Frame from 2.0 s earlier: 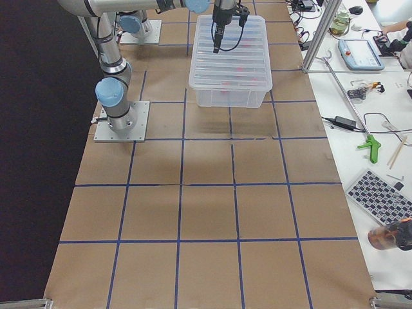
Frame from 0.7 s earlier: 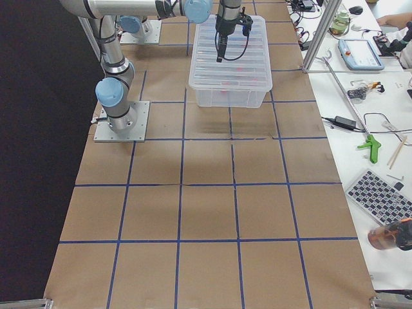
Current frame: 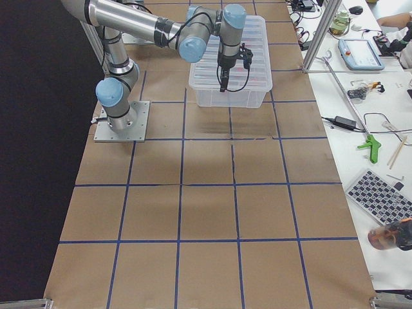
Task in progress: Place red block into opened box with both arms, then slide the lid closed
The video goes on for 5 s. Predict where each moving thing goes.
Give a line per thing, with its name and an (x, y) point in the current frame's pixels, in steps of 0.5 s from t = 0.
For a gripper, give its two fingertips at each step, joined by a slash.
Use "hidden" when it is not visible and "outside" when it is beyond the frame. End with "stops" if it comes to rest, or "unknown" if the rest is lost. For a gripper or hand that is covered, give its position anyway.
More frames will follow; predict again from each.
clear plastic box lid: (230, 51) (230, 51) (231, 52) (232, 53) (232, 56) (231, 60) (231, 63) (231, 66) (232, 69) (232, 73) (232, 77)
robot's right gripper: (223, 77)/(222, 91) (218, 83)/(217, 97) (220, 86)/(219, 101) (221, 89)/(222, 103) (222, 94)/(223, 108) (221, 100)/(222, 114) (222, 103)/(223, 117) (222, 109)/(222, 123) (222, 111)/(223, 126) (223, 117)/(223, 132) (221, 122)/(221, 138)

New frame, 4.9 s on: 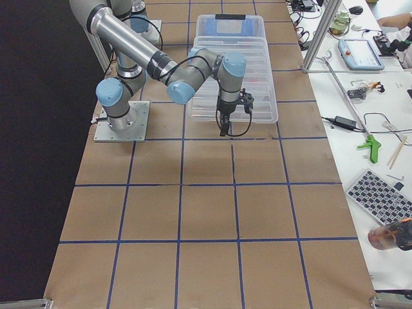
robot's left gripper: outside outside (228, 4)/(214, 5) (230, 14)/(217, 13) (231, 21)/(218, 20) (230, 26)/(219, 24) (228, 26)/(223, 25) (229, 14)/(224, 13) outside (225, 5)/(220, 5) (227, 21)/(222, 21)
robot's right gripper: (222, 121)/(222, 136) (221, 124)/(221, 139) (227, 117)/(227, 132) (236, 84)/(235, 99) (234, 52)/(232, 65) (225, 39)/(223, 51) (218, 35)/(216, 48) (218, 34)/(215, 47) (217, 36)/(215, 49) stops

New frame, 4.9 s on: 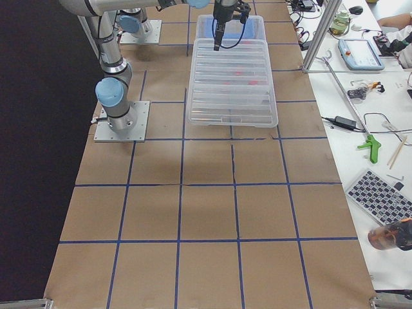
robot's left gripper: (226, 16)/(221, 16) (227, 32)/(222, 32) (226, 39)/(221, 39) (226, 45)/(220, 46) (231, 43)/(220, 44) (235, 26)/(221, 26) (230, 0)/(215, 1) outside outside stops
robot's right gripper: (218, 38)/(216, 50) (219, 37)/(216, 50) (219, 38)/(217, 50) (219, 38)/(217, 51) (219, 39)/(217, 51) (220, 40)/(217, 53) (225, 56)/(222, 69) (231, 90)/(229, 106) (225, 123)/(224, 140) (217, 137)/(215, 153) (216, 135)/(214, 152)

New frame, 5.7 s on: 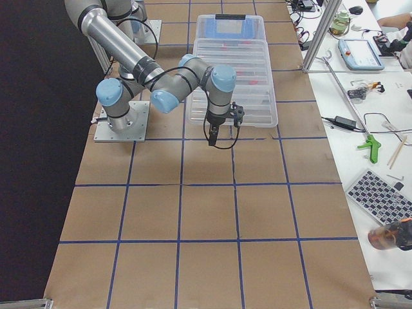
clear plastic box lid: (232, 80) (233, 77) (233, 75) (233, 72) (233, 69) (233, 66) (232, 64) (232, 62) (232, 59) (232, 57) (231, 55)
robot's right gripper: (213, 129)/(211, 145) (213, 126)/(211, 143) (215, 121)/(214, 138) (217, 116)/(217, 132) (218, 113)/(218, 129) (216, 112)/(217, 127) (216, 108)/(217, 124) (215, 106)/(216, 121) (215, 103)/(216, 118) (214, 100)/(217, 115) (213, 97)/(216, 112)

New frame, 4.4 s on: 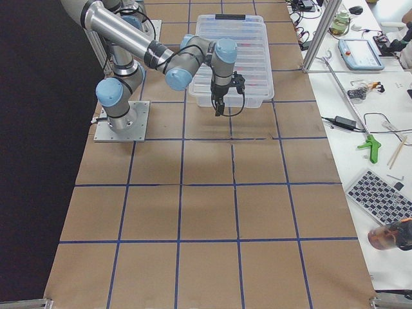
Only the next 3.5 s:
robot's right gripper: (215, 100)/(217, 115) (213, 98)/(216, 113) (213, 94)/(217, 109) (214, 92)/(218, 106) (220, 87)/(225, 102) (227, 67)/(228, 81) (227, 43)/(224, 56) (224, 39)/(221, 51)

